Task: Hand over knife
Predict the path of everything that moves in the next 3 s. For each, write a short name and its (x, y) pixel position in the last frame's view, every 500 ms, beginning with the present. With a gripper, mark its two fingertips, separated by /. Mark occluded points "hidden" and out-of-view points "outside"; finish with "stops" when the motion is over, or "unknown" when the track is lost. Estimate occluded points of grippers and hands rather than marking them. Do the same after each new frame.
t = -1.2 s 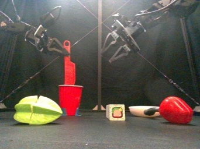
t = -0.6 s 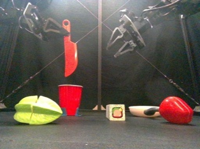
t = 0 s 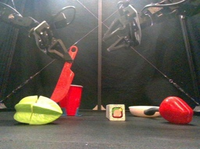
red plastic knife: (64, 78) (72, 90) (74, 86) (74, 86) (74, 86) (74, 86) (77, 86)
left gripper: (72, 62)/(72, 60) (80, 73)/(80, 71) (82, 69)/(82, 67) (82, 69)/(82, 67) (82, 69)/(82, 68) (83, 70)/(82, 68) (85, 63)/(81, 66)
right gripper: (103, 40)/(108, 50) (96, 45)/(101, 54) (86, 49)/(90, 57) (83, 57)/(87, 63) (82, 59)/(86, 63) (82, 62)/(84, 63) (85, 61)/(87, 62)

